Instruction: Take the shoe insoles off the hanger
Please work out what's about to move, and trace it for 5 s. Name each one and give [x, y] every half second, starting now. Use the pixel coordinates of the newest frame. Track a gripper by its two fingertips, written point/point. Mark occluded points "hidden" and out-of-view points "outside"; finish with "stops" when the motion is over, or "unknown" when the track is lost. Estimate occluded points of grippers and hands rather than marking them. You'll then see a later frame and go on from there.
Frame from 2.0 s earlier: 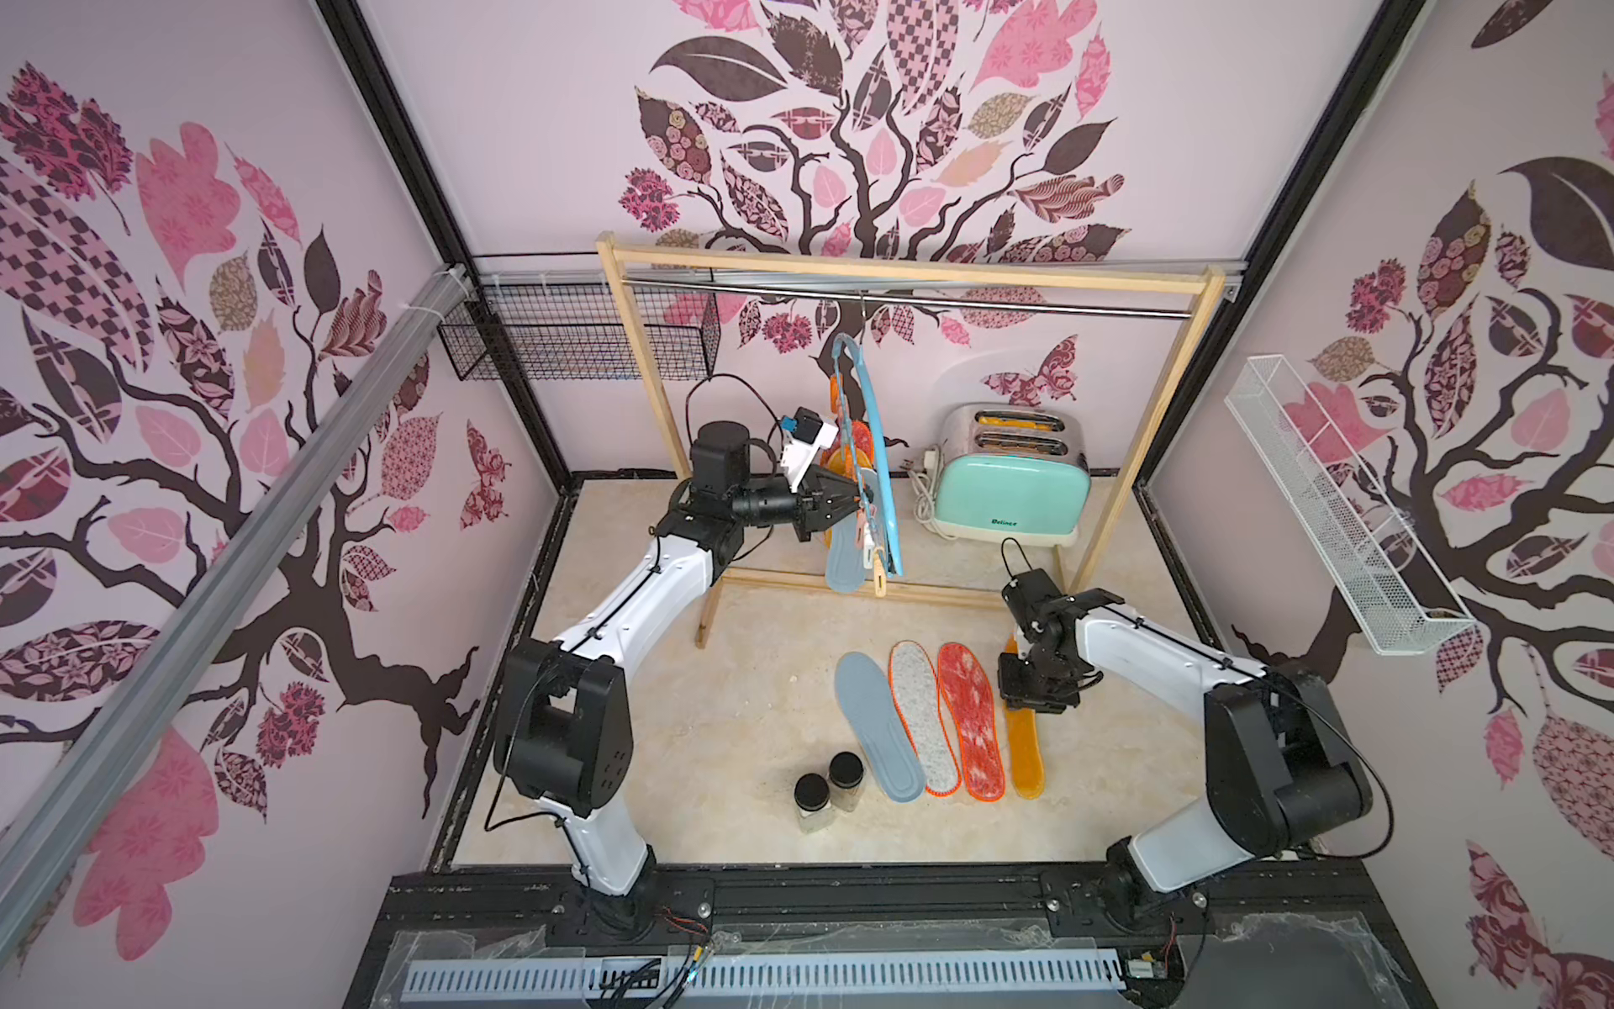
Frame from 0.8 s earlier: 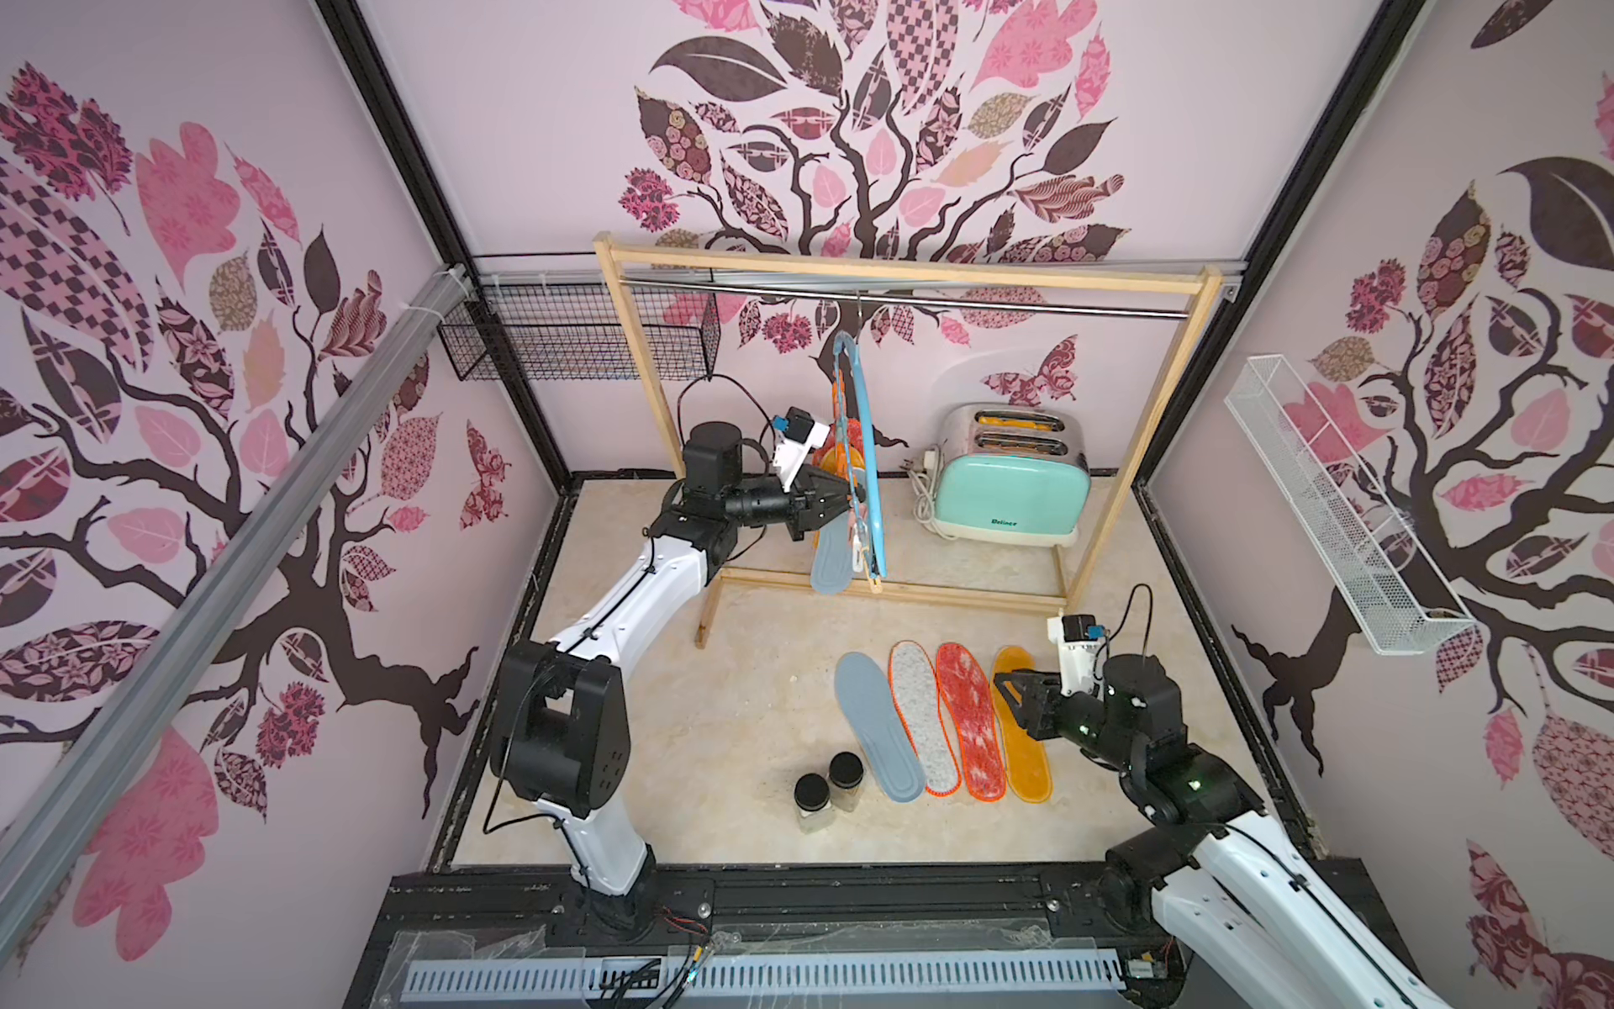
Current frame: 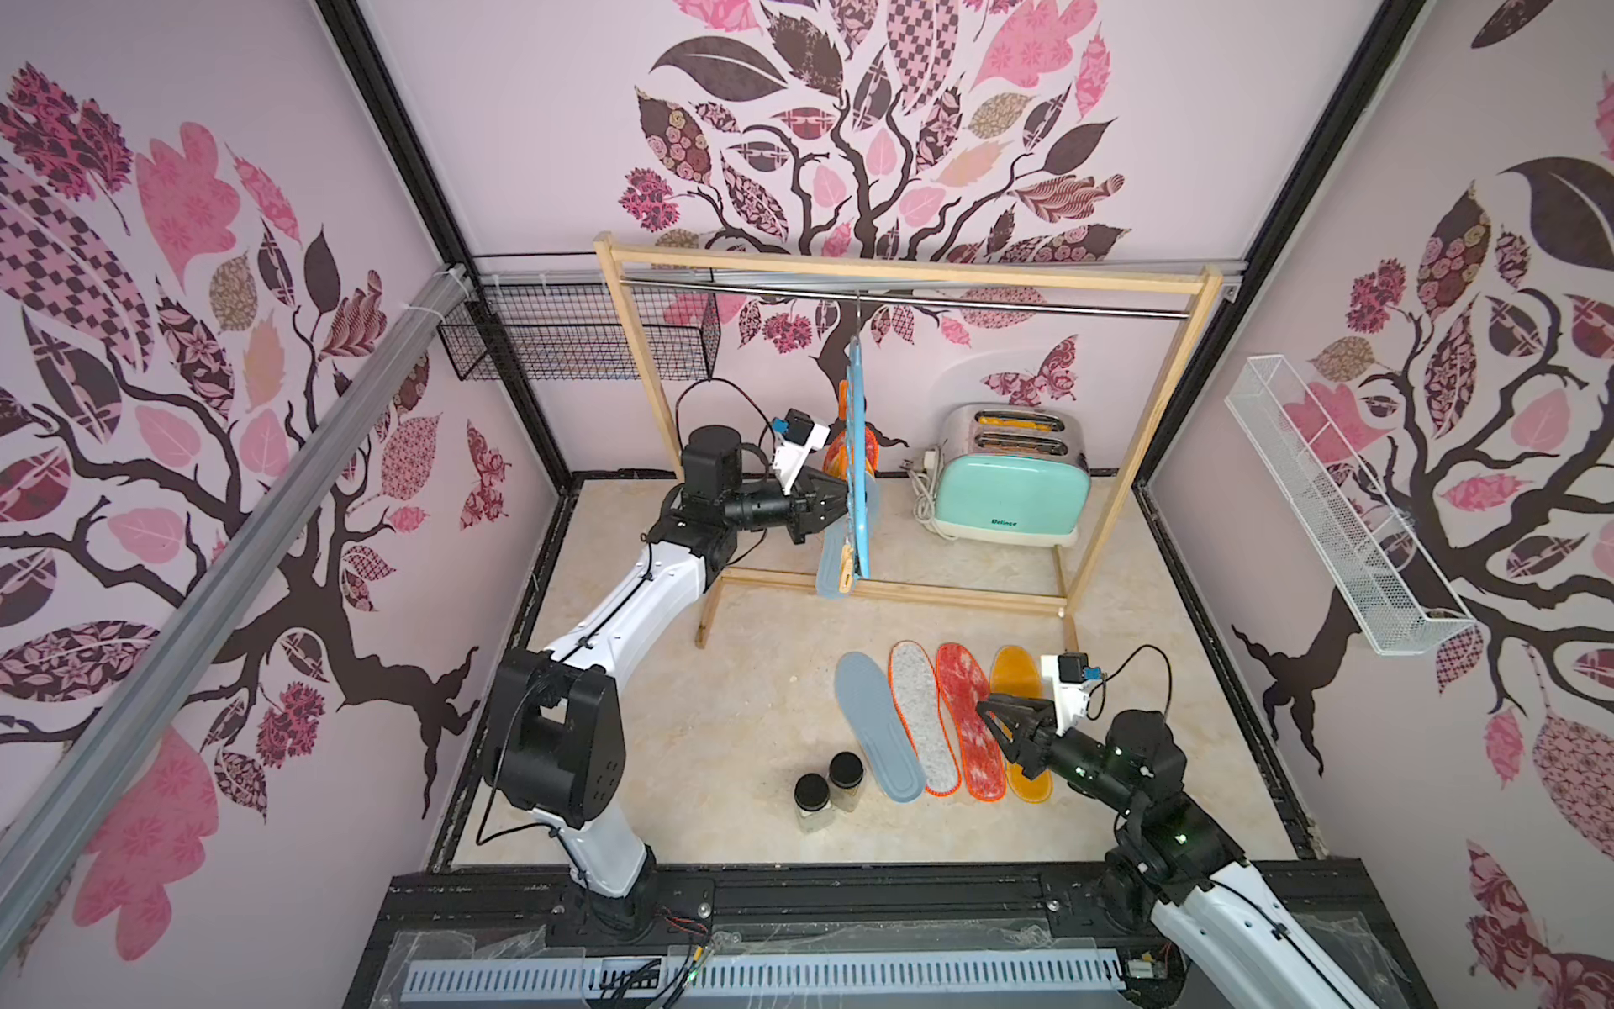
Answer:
blue clip hanger: [855, 459] [870, 456] [878, 451] [886, 448] [889, 442] [885, 441] [889, 446] [879, 452] [868, 456] [858, 458] [847, 459]
red patterned insole: [842, 469] [837, 476] [820, 475] [811, 487] [807, 492] [797, 493] [810, 487] [813, 486] [826, 479] [845, 467] [870, 466]
robot's left gripper: [860, 490]/[863, 495] [853, 501]/[870, 523] [788, 534]/[821, 550] [680, 612]/[726, 620] [655, 666]/[707, 677] [660, 669]/[711, 683] [666, 670]/[717, 686] stops
robot's right gripper: [977, 706]/[988, 700] [976, 704]/[988, 699] [977, 703]/[989, 698] [978, 703]/[990, 698] [977, 703]/[990, 698] [974, 700]/[988, 695] [927, 637]/[944, 632] [873, 561]/[894, 549] [857, 547]/[875, 534] [851, 531]/[852, 530] [851, 534]/[852, 533]

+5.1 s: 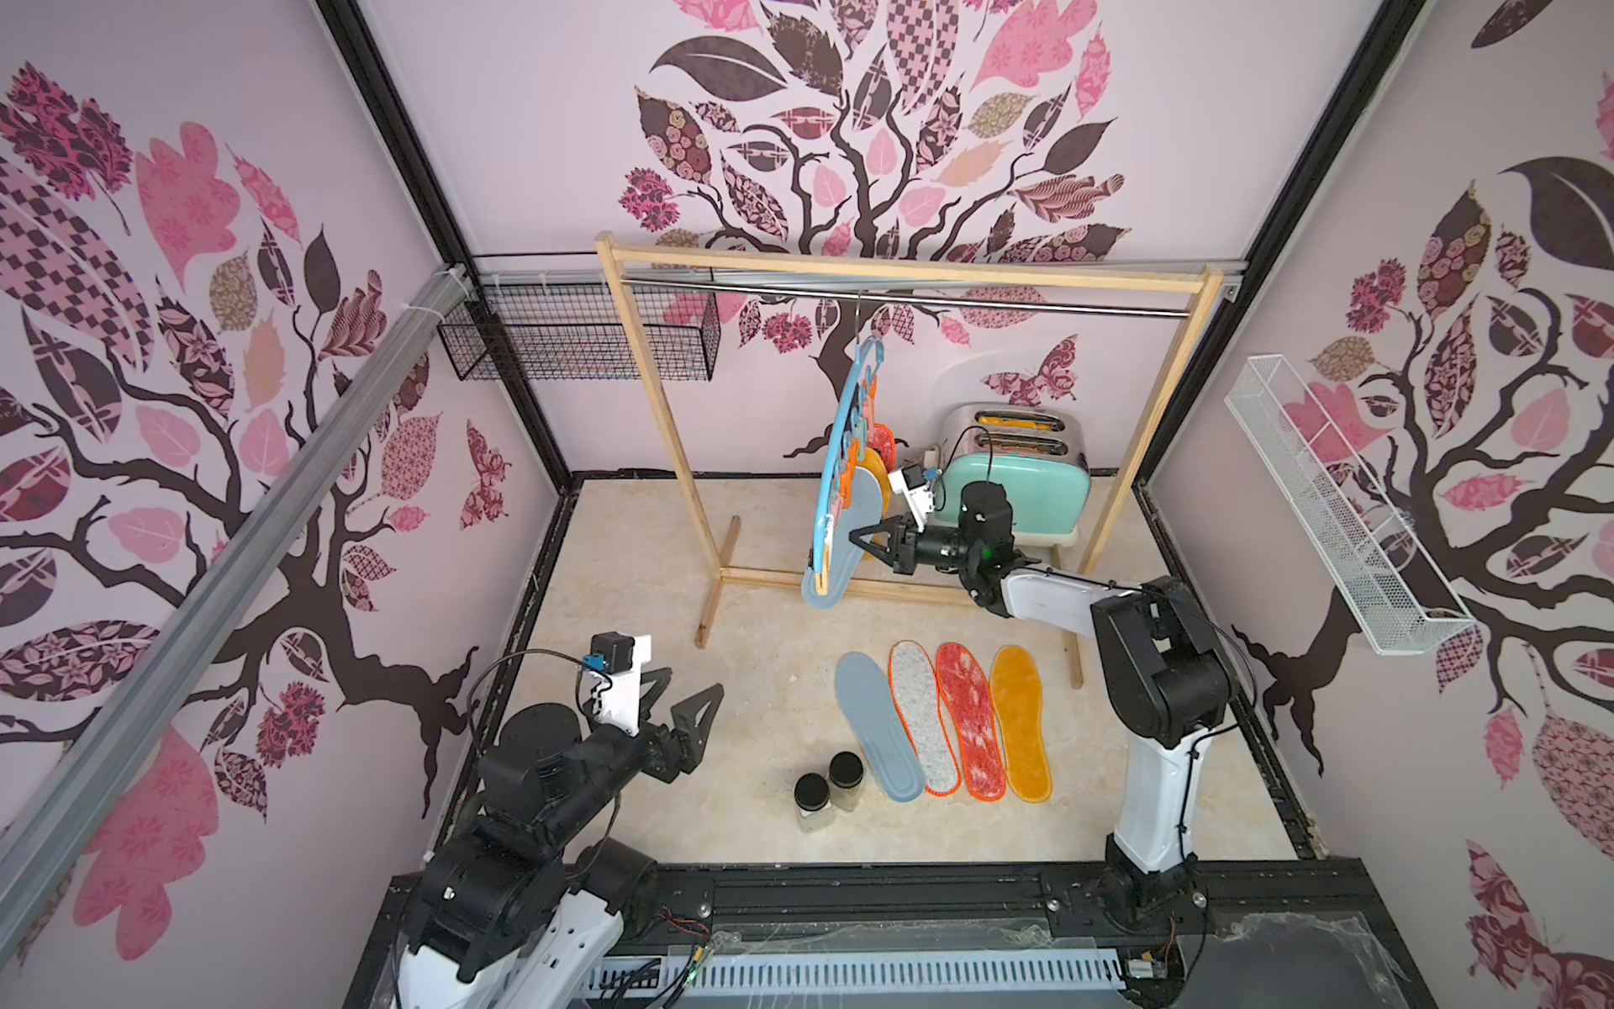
grey-blue insole: [842, 540] [842, 542] [850, 542] [855, 545] [855, 551] [859, 557] [856, 562] [857, 567] [859, 576] [878, 594] [938, 626]
yellow insole: [868, 494] [868, 499] [873, 499] [878, 499] [879, 503] [878, 506] [860, 507] [853, 511] [861, 512] [857, 520] [853, 526]
blue clip hanger: [845, 459] [837, 457] [835, 451] [835, 449] [832, 454] [837, 460] [868, 468] [897, 465] stops
red patterned insole: [878, 467] [888, 469] [898, 469] [905, 472] [905, 476] [898, 481] [860, 488] [831, 509] stops
robot's left gripper: [675, 673]/[725, 691] [698, 650]/[744, 660] [702, 575]/[748, 570] [747, 519]/[780, 518] [812, 477]/[832, 488] [851, 477]/[862, 495] [865, 470]/[872, 485] stops
robot's right gripper: [851, 535]/[852, 534] [853, 538]/[853, 537] [859, 540]/[859, 539] [863, 542]/[863, 541] [862, 548]/[863, 547] [866, 552]/[866, 551] [866, 556]/[866, 555] [866, 558]/[866, 557] [869, 565]/[869, 564] [890, 595]/[891, 595] [940, 610]/[942, 610]

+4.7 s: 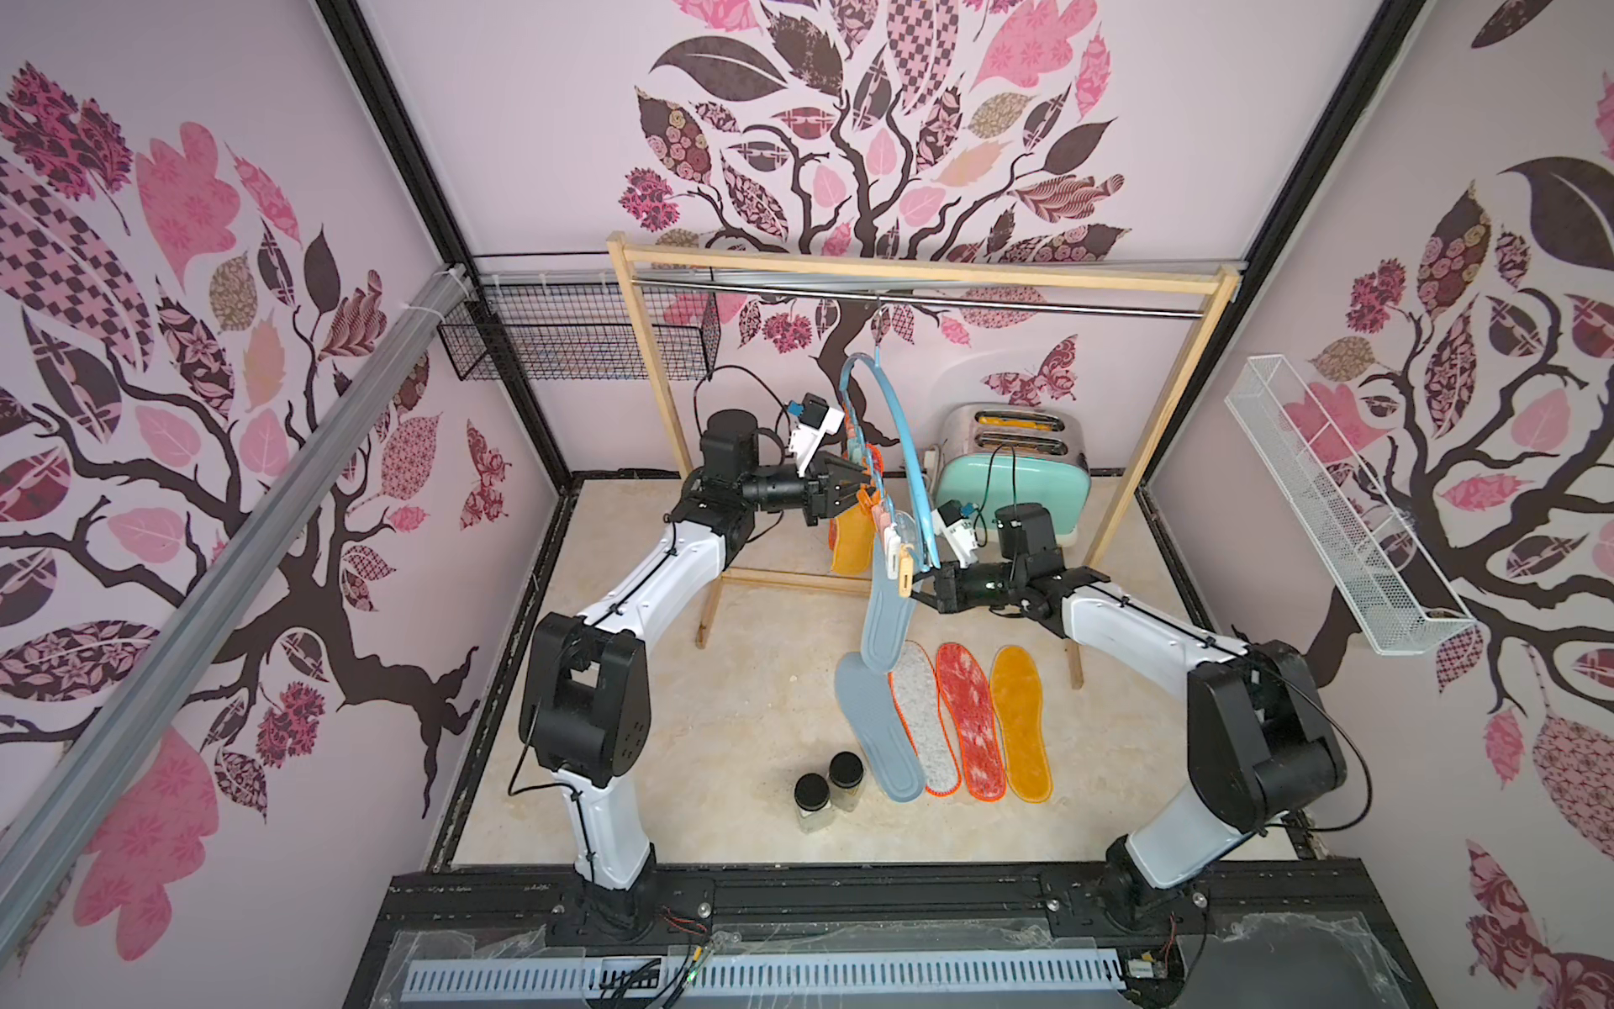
grey-blue insole: [888, 603] [971, 641] [1026, 676] [1057, 699] [1070, 704] [1084, 704] [1096, 706] stops
red patterned insole: [842, 507] [835, 507] [825, 505] [816, 503] [809, 501] stops
robot's right gripper: [902, 587]/[903, 587] [980, 635]/[982, 635] [1048, 659]/[1051, 659] [1064, 680]/[1067, 680] [1066, 686]/[1068, 686] [1097, 687]/[1099, 687] [1094, 691]/[1100, 693] [1101, 681]/[1139, 695] [1105, 624]/[1141, 641] [1044, 669]/[1062, 673] [1017, 685]/[1031, 687]

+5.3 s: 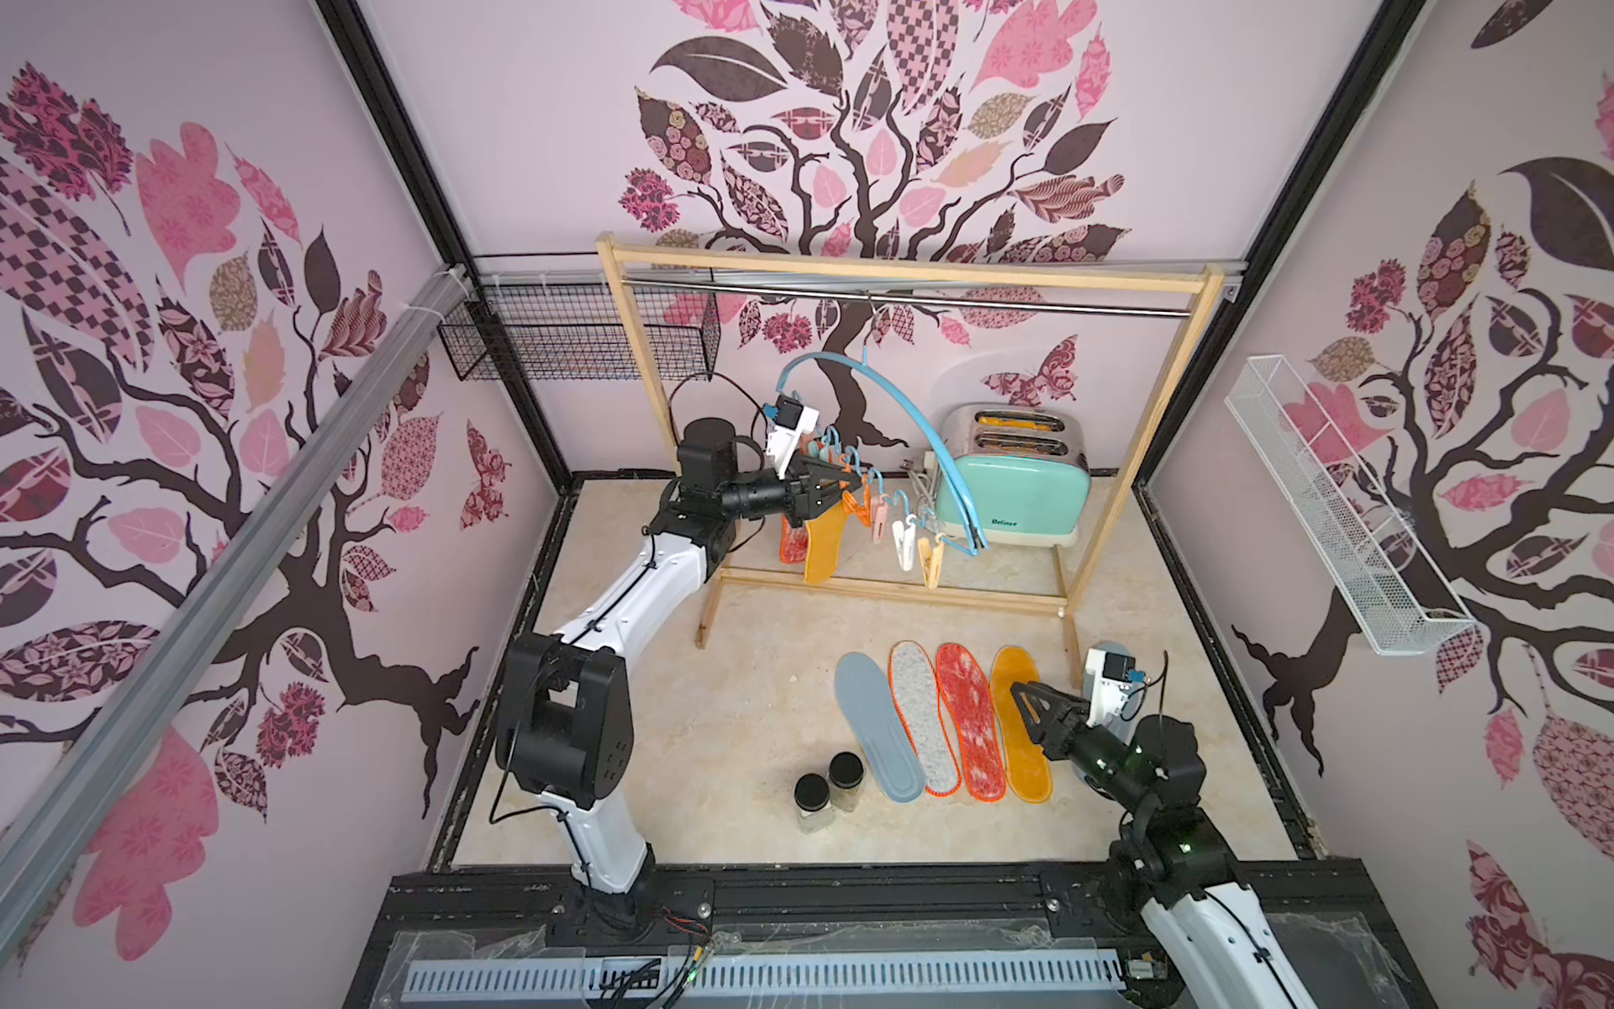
yellow insole: [825, 530] [845, 527] [845, 474] [833, 526] [851, 488] [829, 509] [852, 495] [831, 516] [850, 499] stops
red patterned insole: [794, 512] [820, 512] [815, 467] [810, 504] [824, 470] [803, 492] [828, 477] [815, 498] [830, 481] [835, 476] [839, 471]
robot's left gripper: [854, 473]/[858, 478] [852, 479]/[865, 492] [848, 503]/[865, 519] [803, 558]/[832, 570] [679, 663]/[721, 677] [675, 680]/[719, 697] [680, 681]/[722, 699] [683, 683]/[724, 701] [748, 641]/[783, 649] [776, 538]/[806, 541] [816, 508]/[838, 521]

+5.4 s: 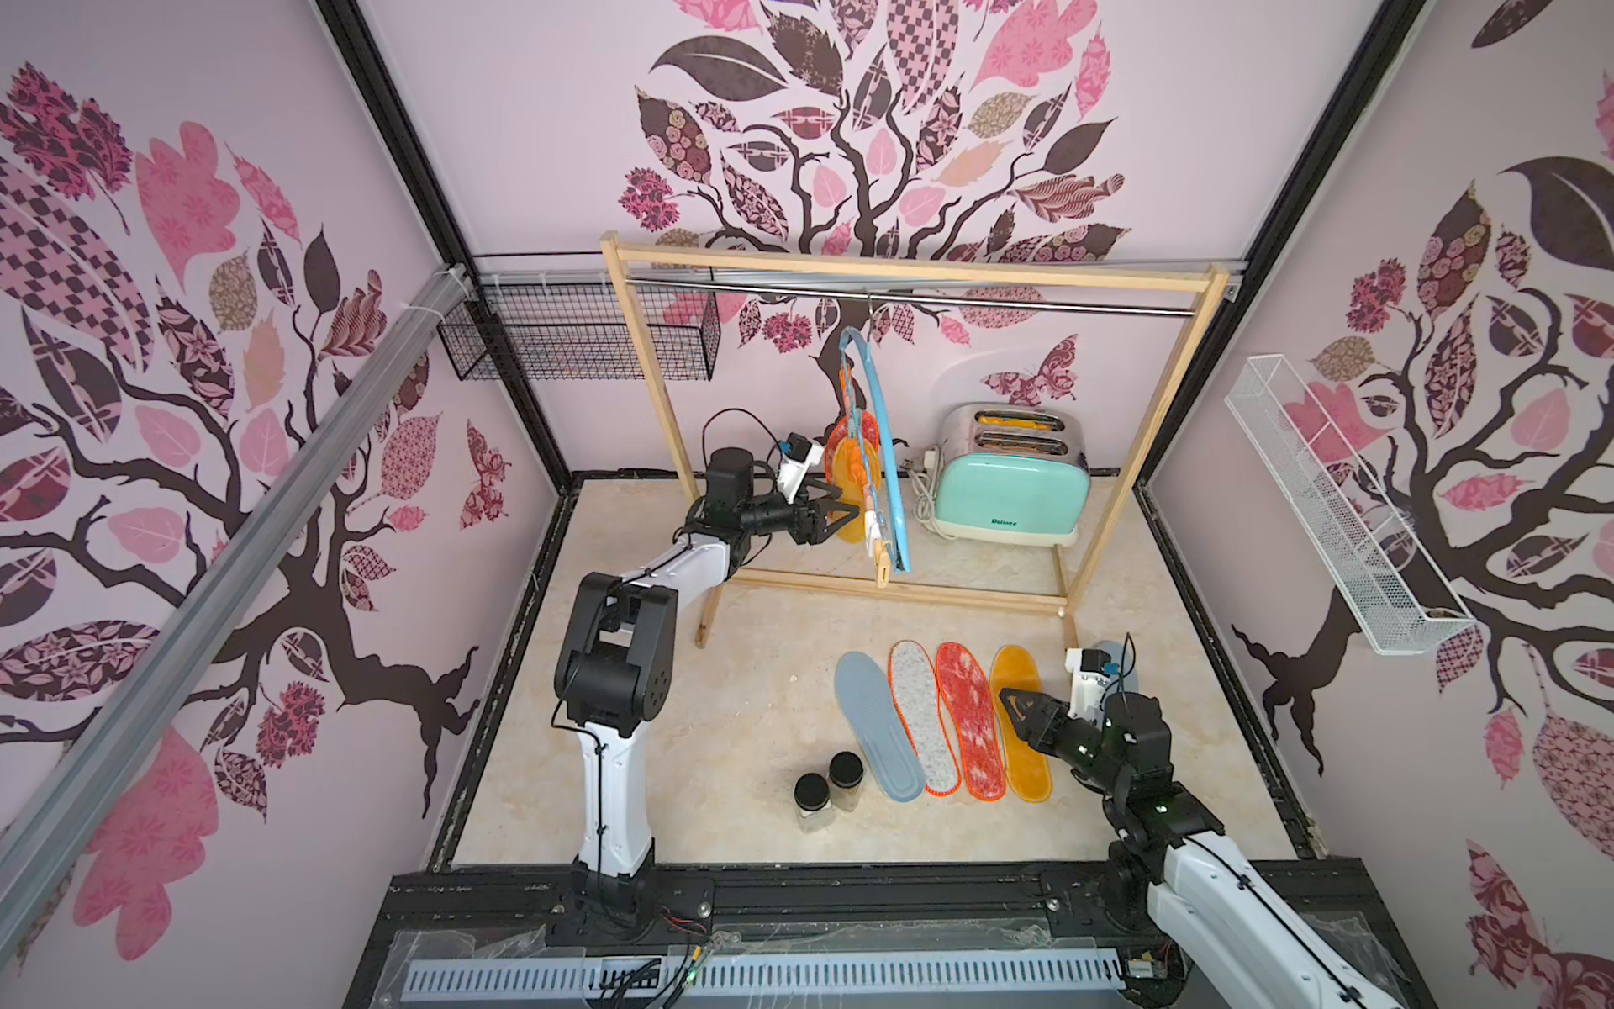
yellow insole: [850, 492] [865, 497] [865, 507] [883, 504] [884, 510] [884, 515] [877, 515] [875, 518] stops
blue clip hanger: [875, 452] [863, 457] [842, 457] [837, 444] stops
red patterned insole: [842, 467] [875, 464] [890, 467] [905, 464] stops
robot's left gripper: [839, 489]/[855, 507] [842, 487]/[859, 507] [847, 489]/[862, 512] [868, 495]/[875, 511] [875, 510]/[876, 514] [871, 515]/[871, 515] [864, 514]/[865, 514] stops
robot's right gripper: [1000, 693]/[1016, 699] [997, 695]/[1012, 701] [995, 695]/[1011, 701] [995, 695]/[1011, 701] [995, 695]/[1011, 701] [993, 679]/[1008, 683] [936, 556]/[953, 553] [887, 466]/[905, 459] [867, 448]/[881, 441] stops

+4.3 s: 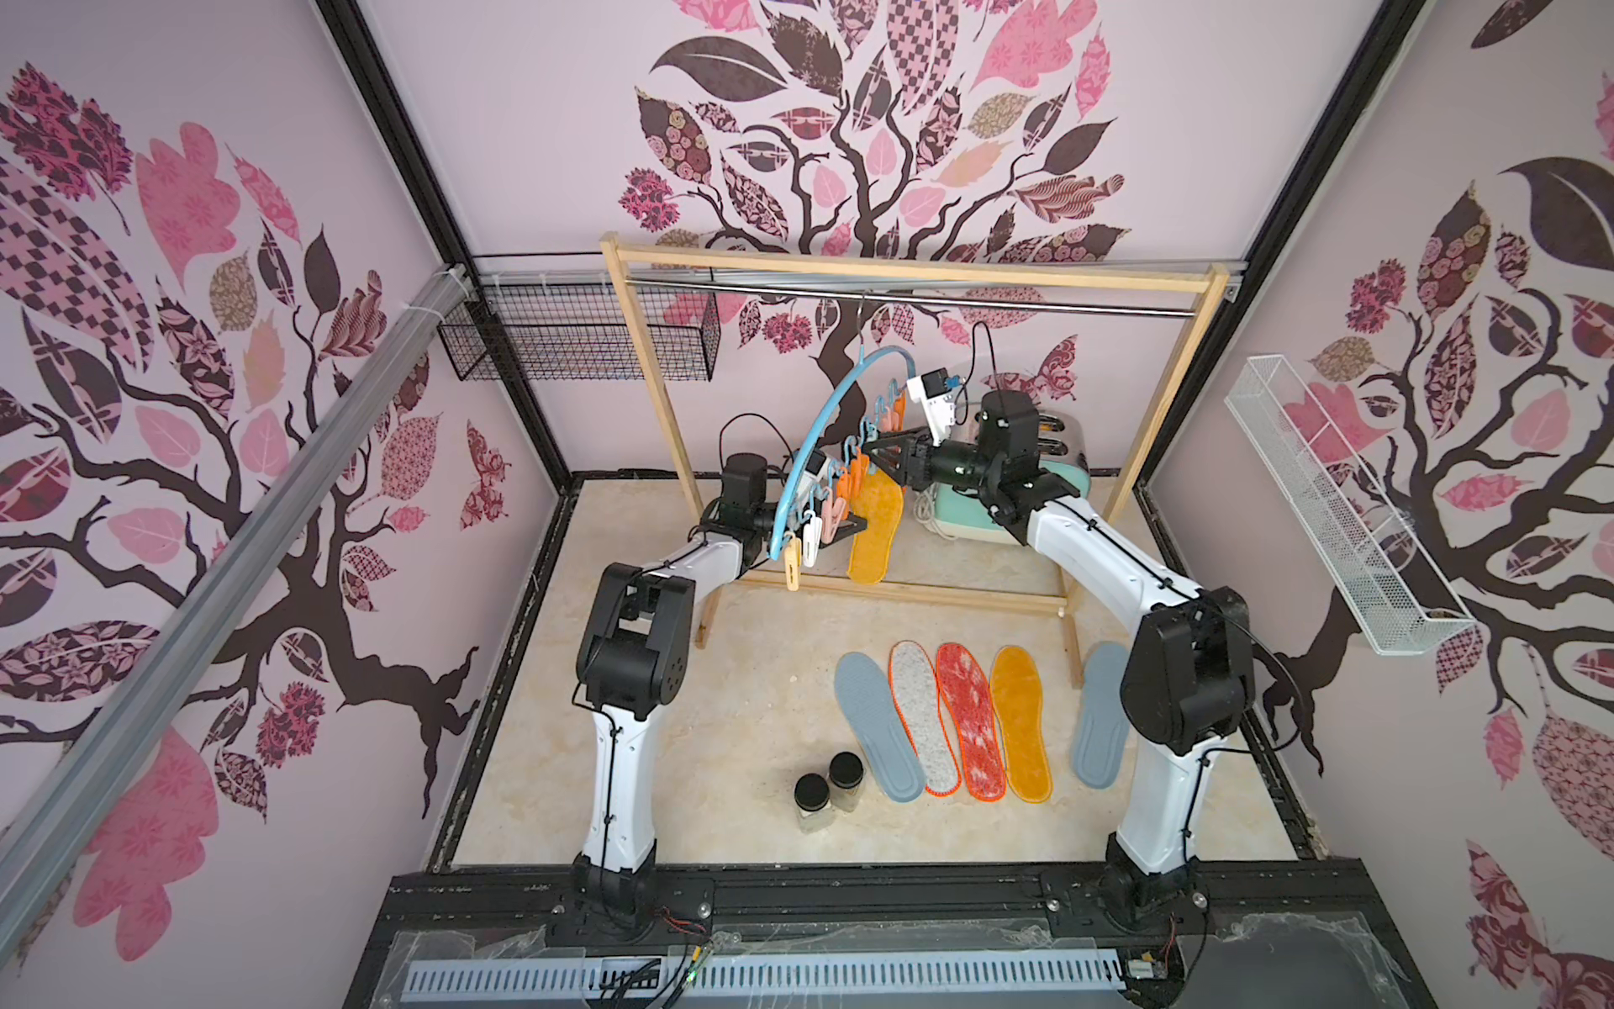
yellow insole: [875, 522] [873, 526] [856, 534] [826, 551] [785, 601] [757, 669] [759, 723] [768, 734] stops
blue clip hanger: [837, 459] [832, 448] [838, 448] [845, 449] [848, 450] [855, 452] [869, 454] [874, 454] [869, 454] stops
robot's left gripper: [863, 520]/[863, 520] [862, 520]/[862, 521] [852, 530]/[852, 530] [816, 543]/[817, 543] [775, 587]/[776, 587] [745, 671]/[747, 670] [755, 719]/[756, 718] [760, 730]/[770, 726] [742, 725]/[771, 716] [715, 659]/[743, 659] [696, 659]/[725, 659]

